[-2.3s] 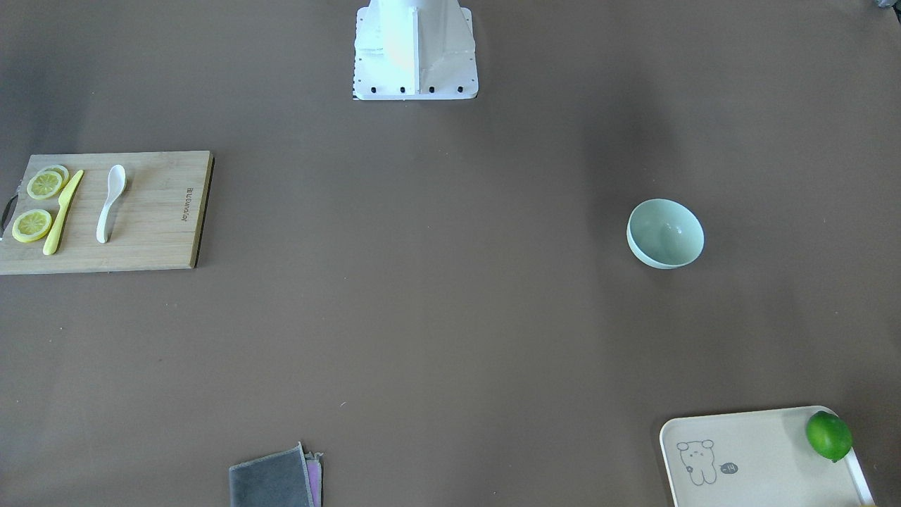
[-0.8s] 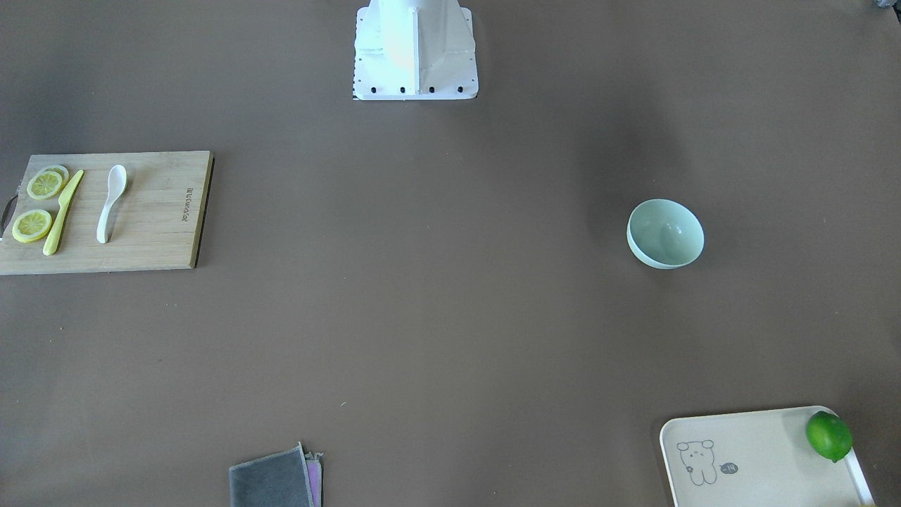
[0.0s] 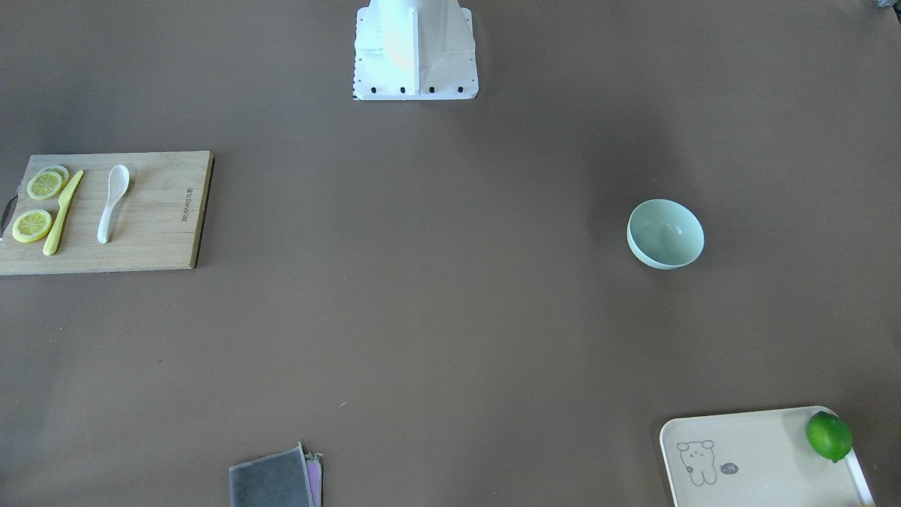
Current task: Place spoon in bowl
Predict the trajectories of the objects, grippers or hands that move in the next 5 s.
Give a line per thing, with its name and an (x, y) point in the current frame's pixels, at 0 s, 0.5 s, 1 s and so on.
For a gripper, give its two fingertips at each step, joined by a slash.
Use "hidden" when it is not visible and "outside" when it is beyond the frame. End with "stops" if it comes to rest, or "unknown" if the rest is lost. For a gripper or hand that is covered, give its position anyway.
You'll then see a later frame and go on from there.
light green bowl: (664, 234) (664, 234) (664, 234) (664, 234) (664, 234) (664, 234) (639, 235) (607, 237) (572, 239) (506, 236) (439, 233)
robot's left gripper: outside outside/(889, 207) outside/(884, 207) outside/(855, 210) (828, 242)/(783, 225) (748, 242)/(709, 227) (707, 242)/(682, 231) (673, 242)/(671, 242) (601, 254)/(599, 253) (493, 245)/(491, 244) (479, 239)/(456, 233)
robot's right gripper: outside (44, 230)/outside (102, 226)/(51, 227) (116, 224)/(67, 225) (116, 215)/(64, 219) (102, 212)/(49, 217) stops

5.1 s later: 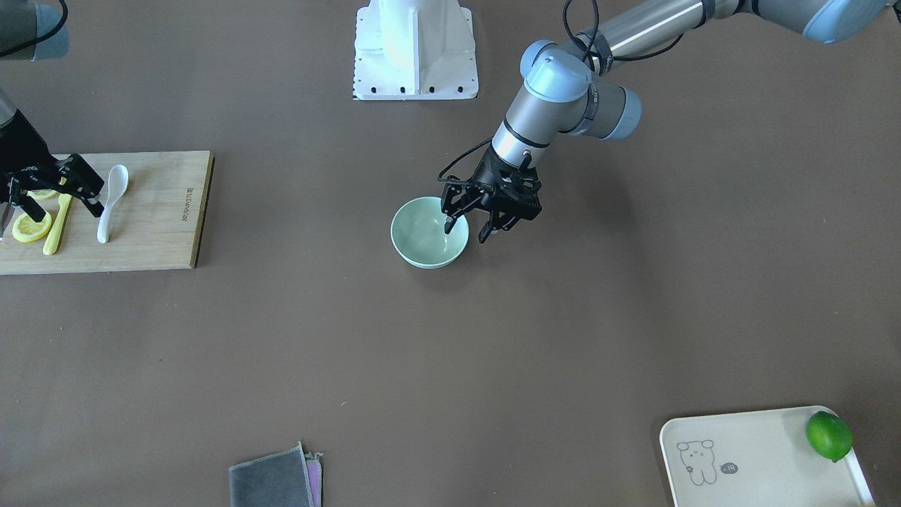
white spoon: (113, 199) (113, 199) (113, 199) (113, 199) (113, 199) (136, 204) (163, 209) (220, 213) (318, 215) (416, 217) (419, 235)
robot's left gripper: (483, 240)/(455, 232) (572, 253)/(527, 239) (717, 243)/(670, 224) (750, 239)/(702, 218) (749, 240)/(700, 219) (745, 242)/(697, 221) (743, 247)/(694, 226) (742, 253)/(693, 232) stops
robot's right gripper: (99, 214)/(45, 219) (101, 218)/(47, 221) (112, 222)/(60, 224) (125, 222)/(79, 222) (121, 225)/(93, 223) (115, 226)/(106, 225) (161, 237)/(151, 237) (253, 244)/(244, 242) (353, 226)/(345, 223) (409, 240)/(401, 237) (417, 244)/(398, 238)

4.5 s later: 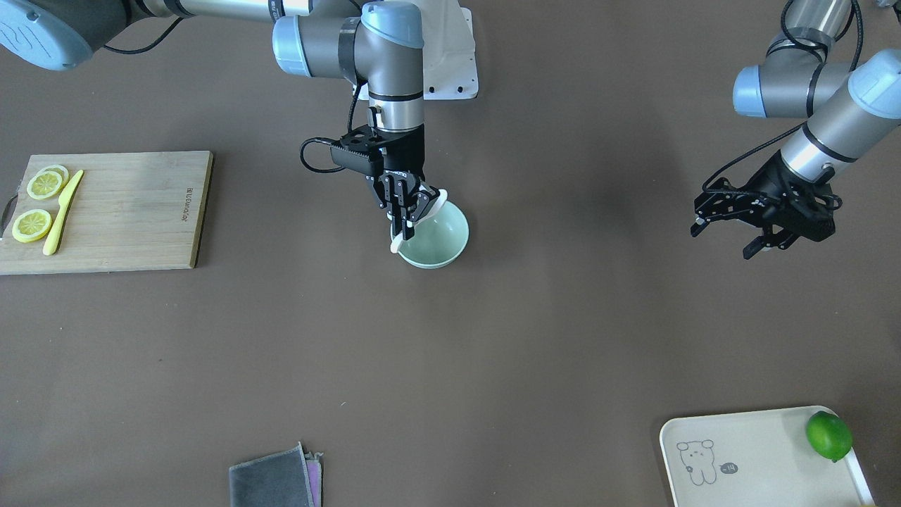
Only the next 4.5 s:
white spoon: (421, 217) (419, 236) (418, 248) stops
robot's left gripper: (743, 253)/(695, 233) (743, 253)/(695, 233) (766, 254)/(717, 234) outside/(865, 226) outside outside outside outside stops
robot's right gripper: (409, 240)/(401, 237) (418, 244)/(397, 237) (392, 227)/(341, 218) (216, 217)/(154, 217) outside outside outside outside outside outside

